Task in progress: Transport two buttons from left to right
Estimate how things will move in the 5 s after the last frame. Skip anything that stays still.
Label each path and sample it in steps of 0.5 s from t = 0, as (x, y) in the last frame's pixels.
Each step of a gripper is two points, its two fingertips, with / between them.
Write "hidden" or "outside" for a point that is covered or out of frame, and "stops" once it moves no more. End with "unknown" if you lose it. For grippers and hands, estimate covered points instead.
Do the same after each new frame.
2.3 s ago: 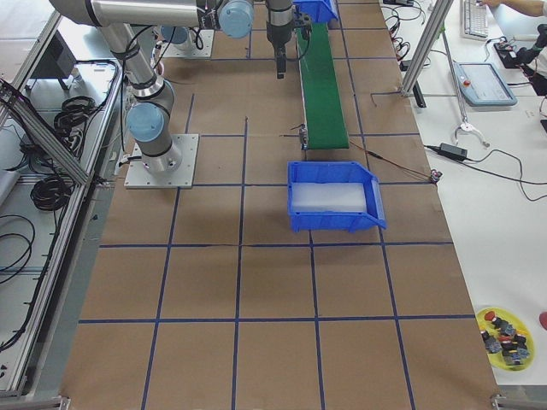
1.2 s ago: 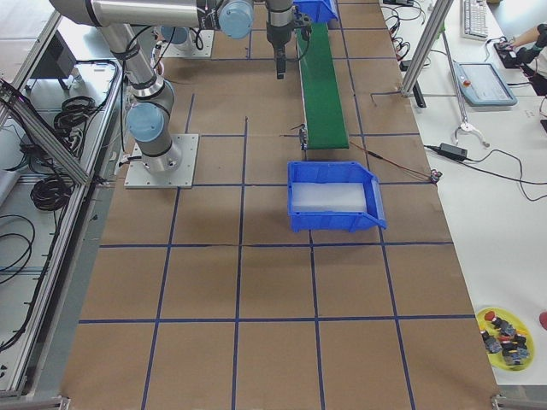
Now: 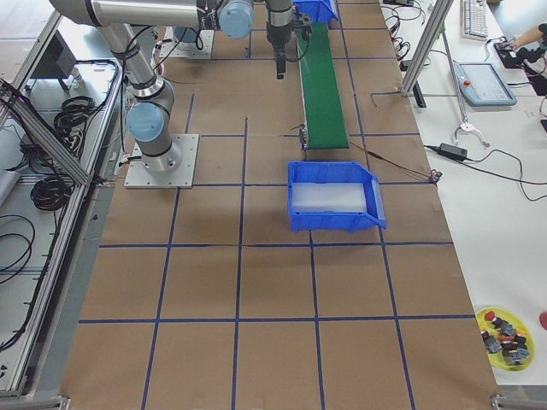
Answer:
robot's left gripper: outside outside outside outside outside/(291, 8) (287, 5)/(288, 14) (287, 8)/(288, 14) (288, 3)/(289, 7) outside outside outside/(308, 1)

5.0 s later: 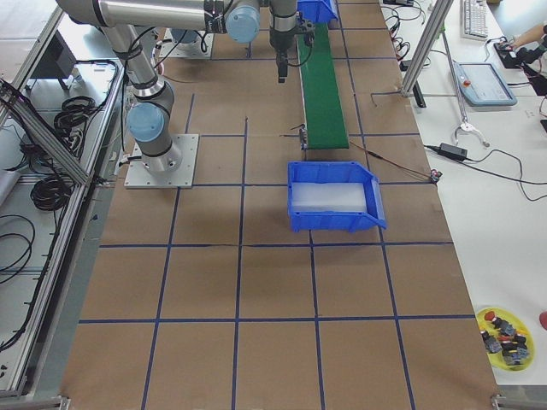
yellow-capped push button: hidden (312, 20) (312, 23) (313, 29) (313, 33) (314, 36) (314, 38) (315, 41) (315, 44) (315, 48) (316, 51)
robot's left gripper: outside (308, 14)/(309, 18) (309, 25)/(310, 30) (310, 29)/(311, 34) (312, 20)/(314, 29) (310, 1)/(313, 12) outside outside outside outside outside

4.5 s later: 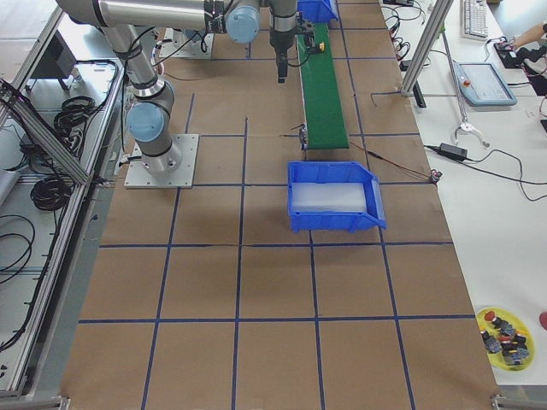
yellow-capped push button: (315, 48) (316, 51) (317, 54) (317, 57) (317, 60) (318, 63) (318, 66) (319, 69) (319, 73) (320, 76) (320, 80)
robot's left gripper: outside outside outside/(309, 7) (309, 3)/(309, 12) (310, 6)/(310, 13) outside/(312, 0) outside outside outside (315, 6)/(316, 9) (313, 12)/(315, 16)
robot's right gripper: (280, 65)/(281, 82) (280, 65)/(281, 82) (280, 65)/(281, 82) (280, 65)/(281, 82) (280, 65)/(281, 82) (280, 65)/(281, 82) (280, 65)/(281, 82) (282, 68)/(284, 85) (299, 75)/(301, 92) (315, 77)/(318, 94) (322, 78)/(326, 95)

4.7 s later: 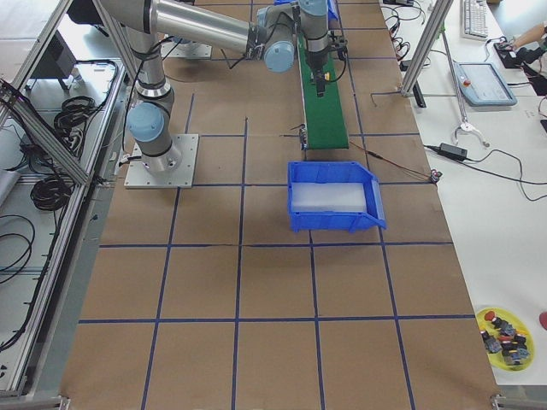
yellow-capped push button: (320, 78) (320, 81) (321, 85) (321, 88) (322, 92) (322, 96) (323, 100) (324, 104) (324, 108) (325, 112) (330, 115)
robot's left gripper: (314, 9)/(316, 13) (312, 14)/(313, 18) (310, 22)/(311, 26) (313, 25)/(313, 29) (316, 22)/(317, 28) (317, 13)/(319, 24) (307, 1)/(309, 12) outside stops
robot's right gripper: (317, 78)/(321, 96) (322, 75)/(326, 93) (321, 75)/(324, 94) (320, 81)/(323, 100) (321, 84)/(324, 102) (325, 87)/(326, 106) (326, 91)/(326, 109) (325, 94)/(325, 112) (325, 100)/(325, 118) (326, 106)/(325, 123) (327, 113)/(327, 124)

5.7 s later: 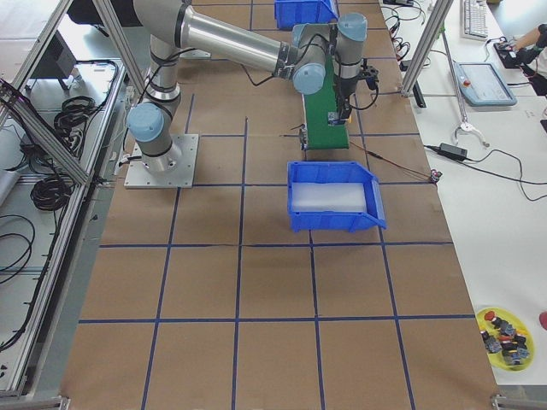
yellow-capped push button: (338, 119) (332, 146) (325, 174) (320, 192) (318, 195) (315, 198) stops
red-capped push button: hidden hidden hidden (317, 58) (318, 62) (319, 65) hidden hidden (320, 76) (320, 79) (321, 83)
robot's right gripper: (340, 117)/(342, 124) (338, 158)/(342, 167) (328, 180)/(332, 189) (321, 191)/(324, 200) (315, 195)/(319, 204) (314, 191)/(320, 206) (320, 180)/(328, 199) (330, 146)/(337, 167) (335, 99)/(339, 119) (330, 73)/(332, 91) (329, 76)/(331, 95)

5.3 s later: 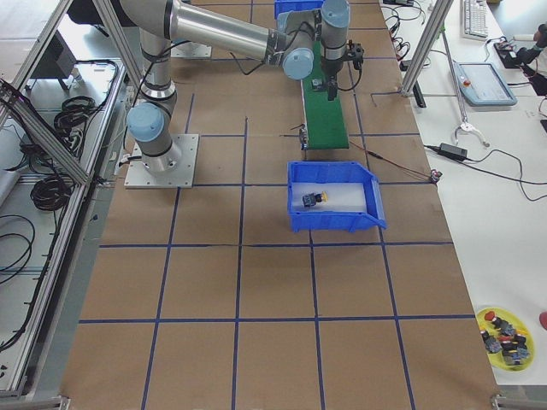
red-capped push button: (321, 85) (322, 88) (323, 92) (323, 96) (324, 100) (325, 104) (325, 108) (326, 112) (327, 113) stops
robot's right gripper: (329, 80)/(331, 99) (329, 85)/(331, 104) (331, 84)/(332, 104) (331, 86)/(333, 105) (330, 89)/(331, 108) (329, 91)/(330, 110) (330, 94)/(330, 113) (330, 99)/(330, 117) (330, 107)/(330, 123) (326, 117)/(326, 130) (326, 116)/(326, 124)

